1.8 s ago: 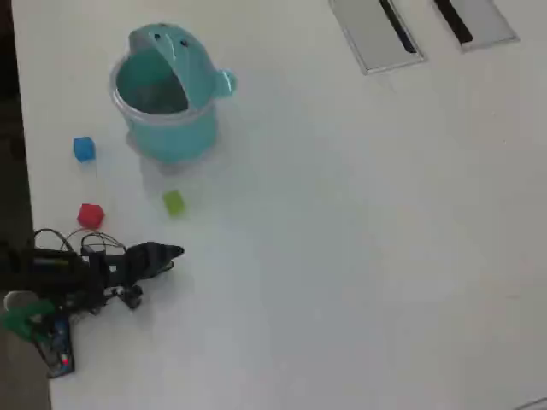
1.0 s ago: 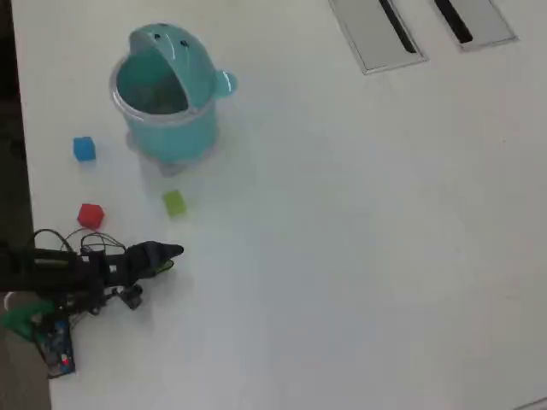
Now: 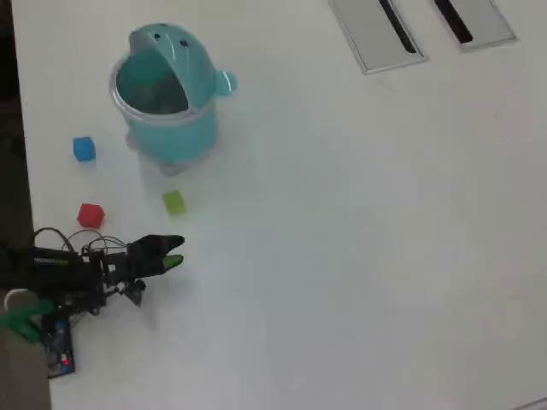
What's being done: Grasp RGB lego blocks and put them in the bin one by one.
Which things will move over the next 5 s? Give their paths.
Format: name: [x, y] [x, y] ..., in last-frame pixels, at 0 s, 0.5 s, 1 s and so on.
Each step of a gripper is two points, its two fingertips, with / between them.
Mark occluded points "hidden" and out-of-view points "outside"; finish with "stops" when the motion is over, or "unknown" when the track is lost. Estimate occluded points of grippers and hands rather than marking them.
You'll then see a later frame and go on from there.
gripper: [184, 244]/[181, 255] [181, 230]/[183, 244] [172, 216]/[179, 231] [162, 202]/[172, 217] [136, 180]/[151, 192] [124, 171]/[140, 181] [96, 167]/[113, 170] [89, 192]/[105, 191] [85, 219]/[102, 217] [82, 218]/[97, 215] [81, 215]/[96, 213]

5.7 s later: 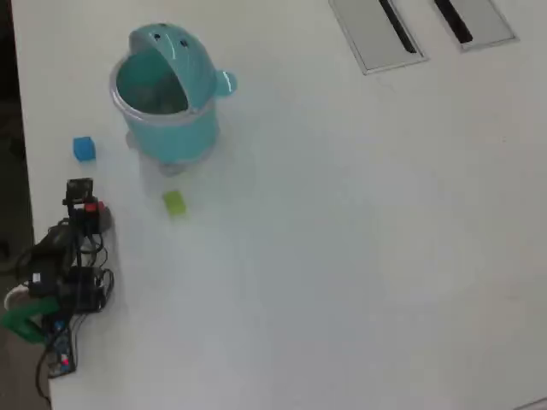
red block: [92, 213] [86, 196] [70, 133] [82, 66] [108, 80] [134, 94] [161, 108] stops
gripper: [91, 218]/[101, 216] [83, 200]/[93, 199] [65, 133]/[76, 133] [78, 62]/[90, 63] [122, 63]/[133, 66] [136, 70]/[152, 73] [121, 86]/[136, 86] [124, 137]/[139, 135] [141, 174]/[155, 172] [154, 191]/[168, 188] [161, 199]/[175, 197]

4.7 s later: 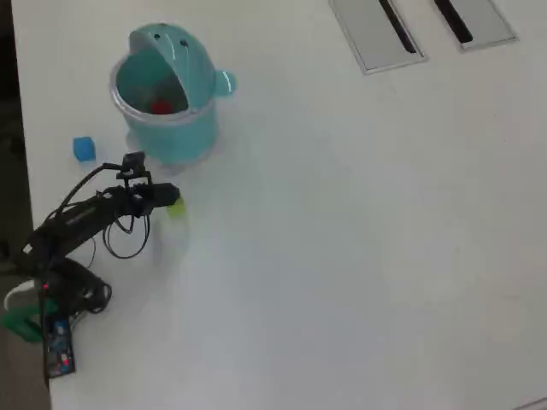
green block: [174, 203] [175, 204] [177, 203] [178, 197] [171, 184] [158, 172] [144, 139] [121, 102] [117, 68] hidden hidden
gripper: [157, 195]/[171, 193] [167, 200]/[181, 199] [169, 203]/[184, 201] [176, 196]/[185, 195] [167, 182]/[176, 180] [153, 168]/[162, 168] [140, 145]/[149, 147] [118, 99]/[128, 102] [110, 55]/[121, 57] [131, 59]/[144, 60] [105, 71]/[119, 72]

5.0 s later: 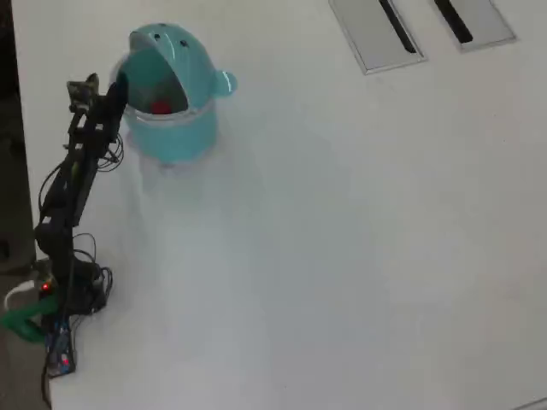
blue block: hidden hidden [84, 149] [84, 149] [84, 149] [84, 149] [84, 149] [88, 154] [97, 141] [105, 128] [112, 83]
gripper: [105, 71]/[119, 72] [80, 116]/[94, 115] [64, 149]/[78, 147] [64, 147]/[77, 144] [66, 146]/[79, 143] [79, 149]/[91, 147] [79, 149]/[90, 146] [85, 153]/[94, 151] [88, 146]/[98, 145] [101, 125]/[111, 126] [110, 82]/[120, 84]

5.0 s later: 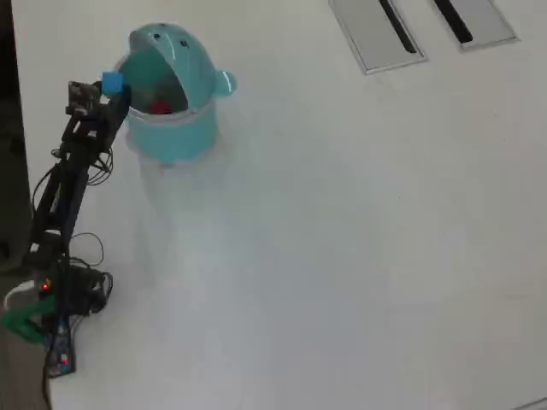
blue block: [112, 83] [136, 100] [150, 111] hidden hidden hidden hidden hidden hidden hidden hidden
gripper: [110, 82]/[120, 84] [135, 82]/[145, 83] [130, 82]/[146, 82] [117, 85]/[135, 87] [111, 89]/[130, 94] [111, 96]/[131, 104] [120, 105]/[140, 118] [145, 118]/[161, 134] [166, 139]/[179, 154] [185, 168]/[195, 182] [189, 191]/[197, 204]

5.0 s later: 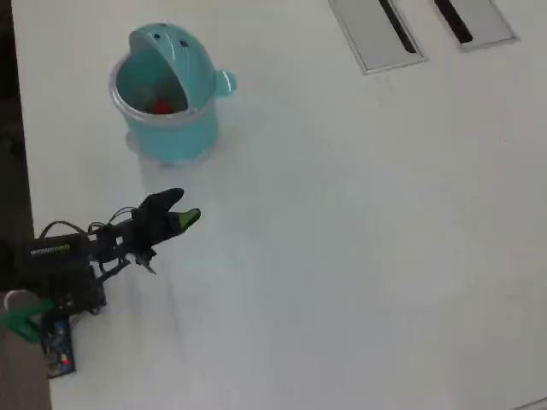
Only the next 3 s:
gripper: [189, 191]/[197, 204] [185, 208]/[192, 220] [177, 220]/[183, 232] [175, 224]/[181, 236] [184, 240]/[181, 252] [182, 255]/[174, 265] [182, 255]/[174, 264]

